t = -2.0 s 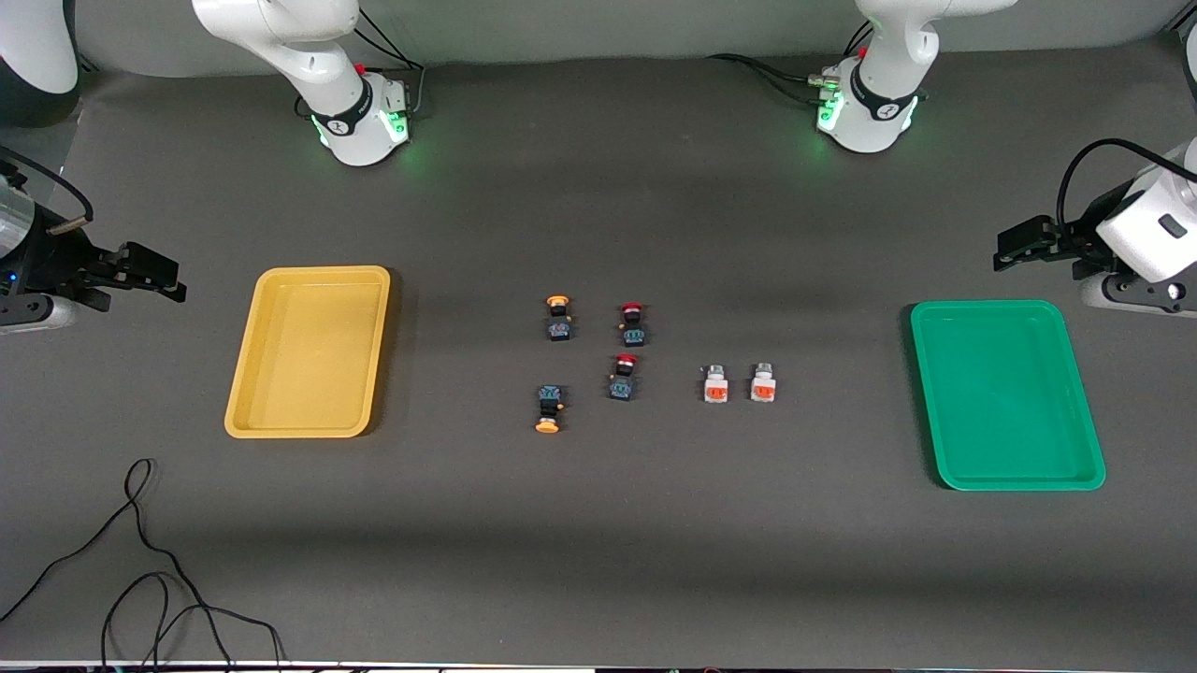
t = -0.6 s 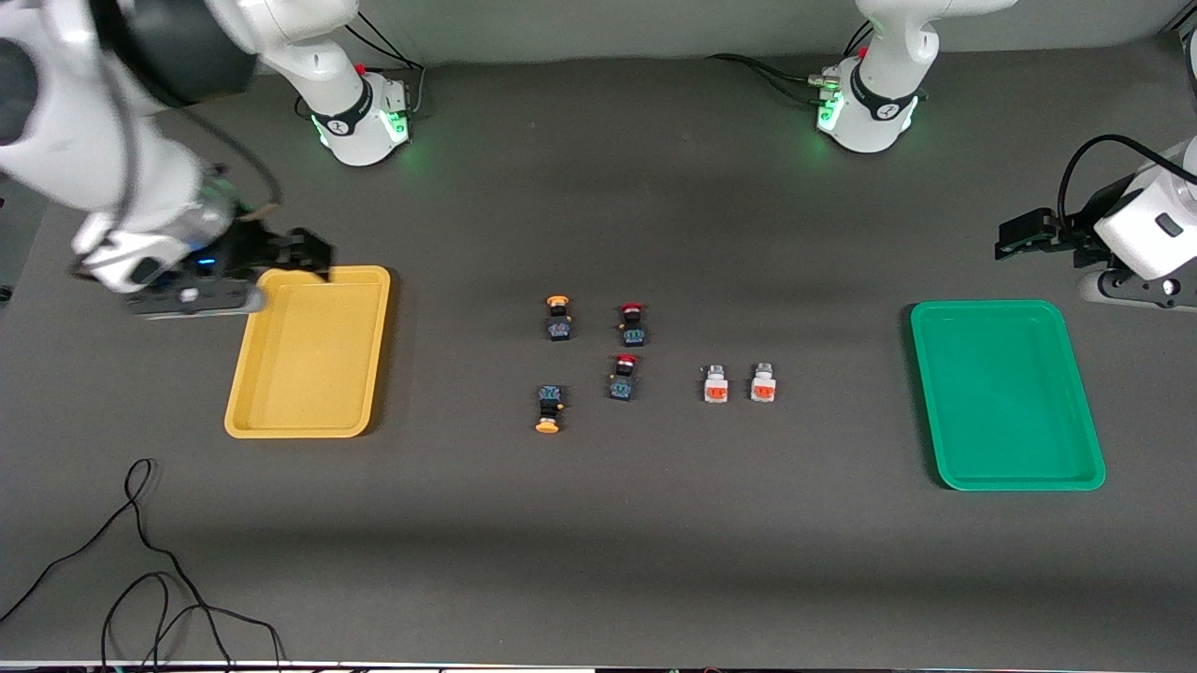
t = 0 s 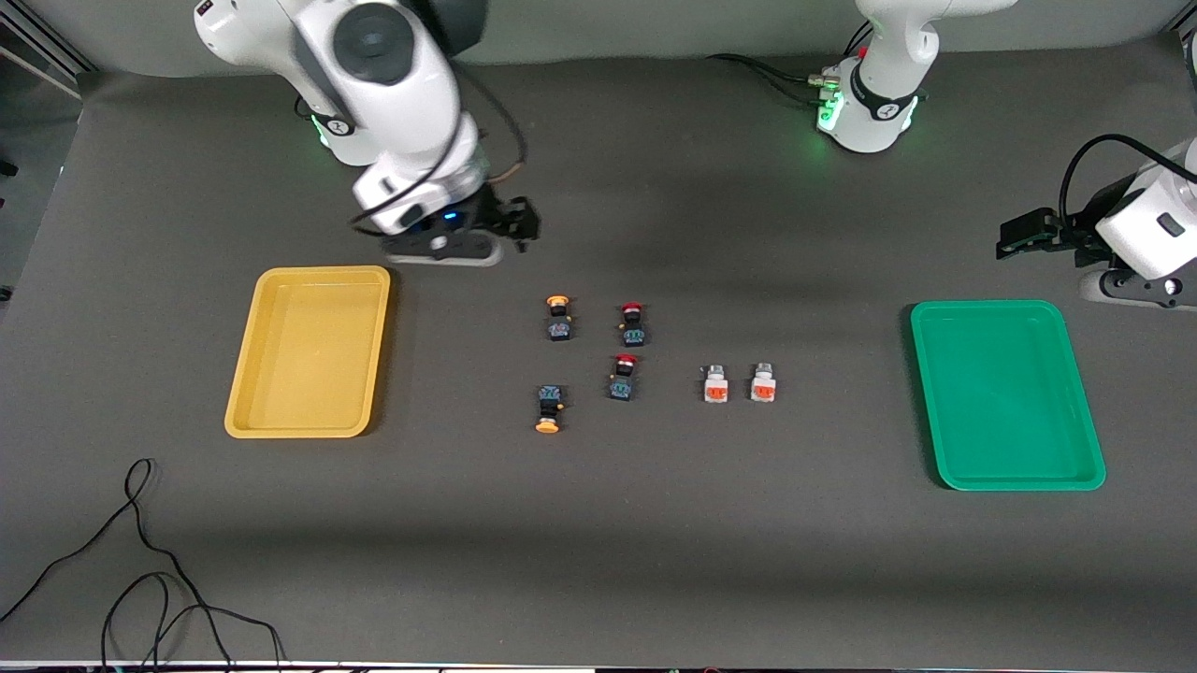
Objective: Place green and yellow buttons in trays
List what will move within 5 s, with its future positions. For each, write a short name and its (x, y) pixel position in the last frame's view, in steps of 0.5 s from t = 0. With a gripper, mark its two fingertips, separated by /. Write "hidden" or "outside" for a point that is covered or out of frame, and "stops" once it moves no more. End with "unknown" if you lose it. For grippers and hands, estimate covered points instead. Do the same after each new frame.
black button with yellow cap: (557, 318) (557, 318) hidden hidden hidden (440, 314) (371, 329) (264, 352) (259, 366) (271, 371) (273, 372)
white and orange button: (763, 383) (763, 383) (763, 383) (763, 383) hidden hidden hidden hidden hidden (956, 314) (1063, 317)
robot's left gripper: (1001, 253)/(1074, 260) (956, 265)/(1028, 268) (850, 317)/(917, 315) (782, 360)/(839, 361) (748, 374)/(799, 377) (743, 382)/(791, 386) (745, 383)/(793, 385) (757, 386)/(778, 387) (778, 376)/(802, 377) (905, 321)/(935, 317) (1046, 321)/(1077, 318)
robot's right gripper: (455, 245)/(518, 248) (519, 272)/(575, 275) (529, 322)/(577, 323) (534, 332)/(577, 333) (546, 336)/(566, 337) (480, 326)/(505, 326) (294, 371)/(320, 367) (217, 386)/(240, 380) (261, 385)/(280, 380) (248, 393)/(285, 384) (196, 400)/(251, 385)

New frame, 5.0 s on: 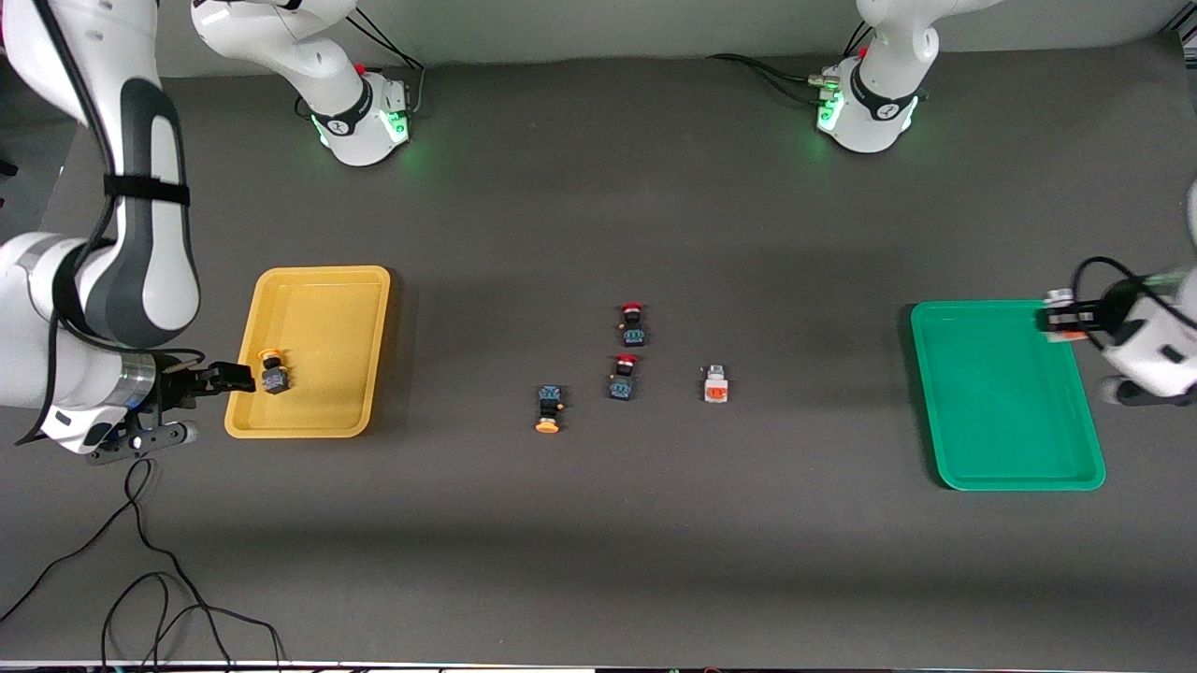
black button with yellow cap: (548, 408) (548, 408) (548, 408) (548, 408) (548, 408) (548, 408) (518, 384) (347, 361) (308, 357) (342, 359) (344, 359)
white and orange button: (1062, 316) (1095, 347) (1055, 373) (1027, 391) (1027, 391) (1027, 391) (1027, 391) hidden (1027, 391) stops
robot's left gripper: (1040, 321)/(1072, 318) (1076, 351)/(1104, 351) (1035, 376)/(1060, 376) (1014, 394)/(1036, 395) (1009, 394)/(1059, 397) (1059, 361)/(1120, 367) (1025, 343)/(1084, 351) (900, 353)/(960, 352) (785, 361)/(843, 359) (729, 376)/(782, 374) (696, 391)/(744, 387)
robot's right gripper: (195, 400)/(251, 386) (345, 374)/(407, 369) (490, 370)/(546, 374) (511, 403)/(560, 409) (525, 413)/(559, 417) (535, 417)/(552, 419) (508, 385)/(528, 386) (341, 368)/(362, 366) (297, 368)/(315, 365) (333, 367)/(350, 364) (315, 376)/(362, 367)

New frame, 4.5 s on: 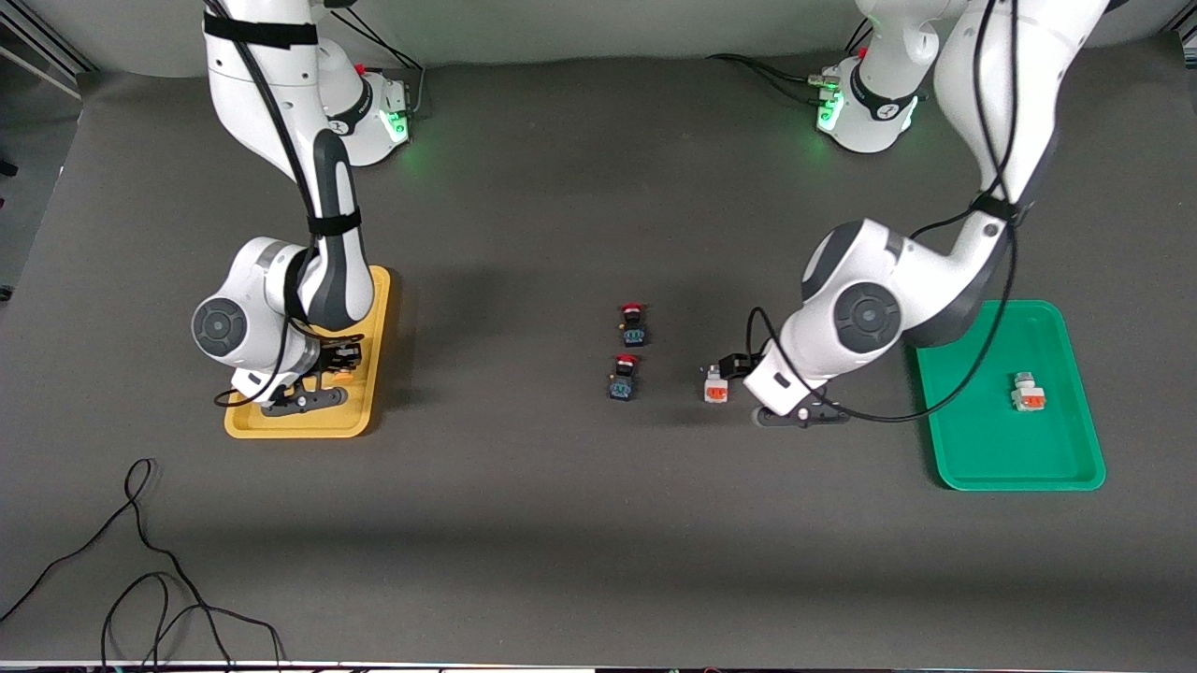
white and orange button: (714, 383) hidden hidden hidden hidden (879, 350) (976, 348) (1016, 364) (1008, 376) (994, 383) (988, 387)
robot's left gripper: (732, 375)/(786, 373) (696, 390)/(744, 386) (693, 393)/(738, 390) (697, 398)/(720, 397) (715, 398)/(736, 395) (801, 377)/(827, 374) (966, 363)/(994, 362) (1020, 373)/(1045, 374) (975, 395)/(997, 396) (977, 395)/(1004, 397) (983, 392)/(1036, 395)
robot's right gripper: (332, 367)/(349, 364) (316, 375)/(361, 367) (268, 371)/(322, 358) (225, 363)/(288, 343) (208, 352)/(278, 333) (191, 338)/(261, 324) (183, 306)/(250, 292) (147, 296)/(217, 284) (110, 298)/(184, 288) (94, 297)/(168, 290) (100, 296)/(173, 290)

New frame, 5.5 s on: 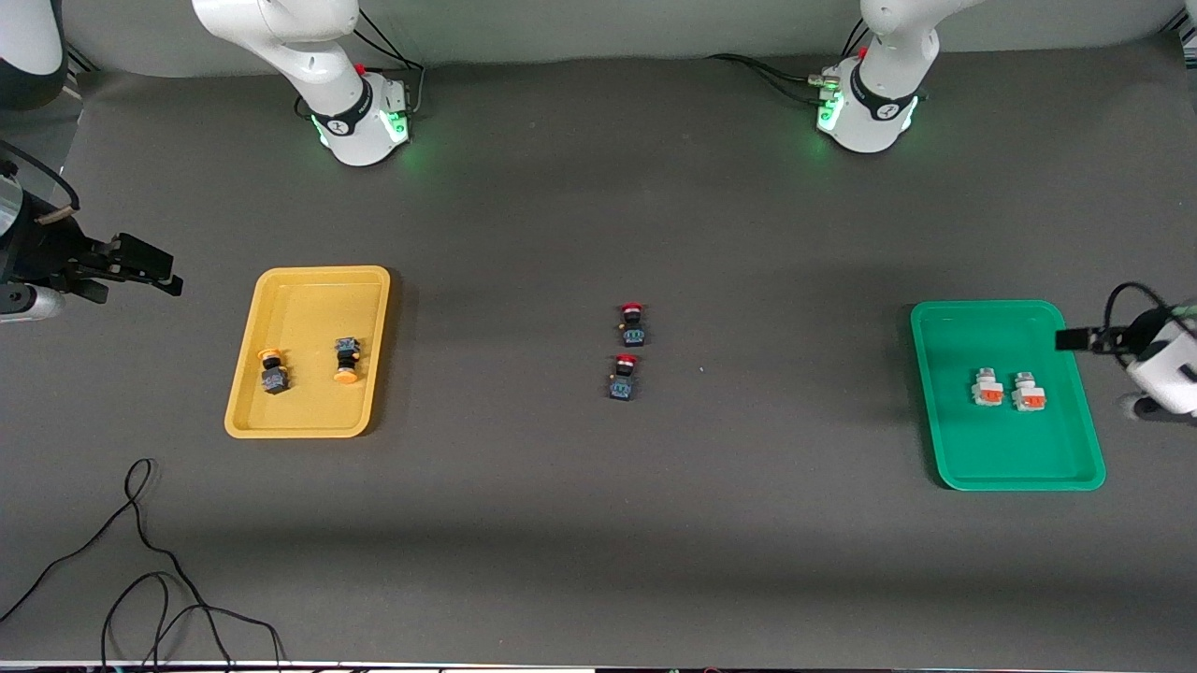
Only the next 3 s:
robot's left gripper: (1063, 341)/(1133, 343) (1121, 272)/outside (1091, 261)/(1177, 268) (1070, 260)/(1155, 267) (1061, 259)/(1147, 263) (1047, 263)/(1131, 268) (1034, 284)/(1117, 291)

